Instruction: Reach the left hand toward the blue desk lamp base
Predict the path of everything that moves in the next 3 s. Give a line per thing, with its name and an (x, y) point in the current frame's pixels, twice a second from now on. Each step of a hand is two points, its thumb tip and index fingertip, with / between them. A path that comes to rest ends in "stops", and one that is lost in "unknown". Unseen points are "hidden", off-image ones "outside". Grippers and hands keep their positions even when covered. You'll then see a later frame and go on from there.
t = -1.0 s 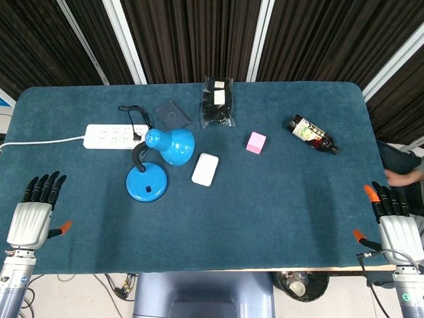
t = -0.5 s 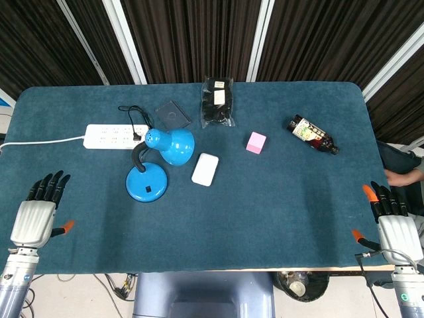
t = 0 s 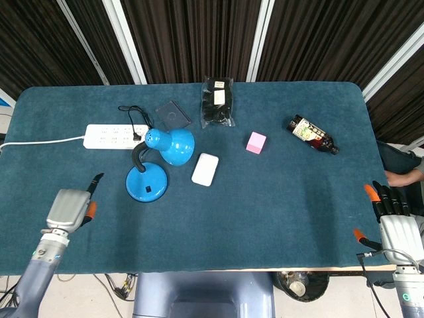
left robot hand: (94, 203)/(103, 174) (126, 209)/(135, 183) (137, 214)/(147, 189) (139, 216)/(148, 189) (141, 213)/(150, 185) (123, 211)/(130, 176) (94, 217)/(97, 172)

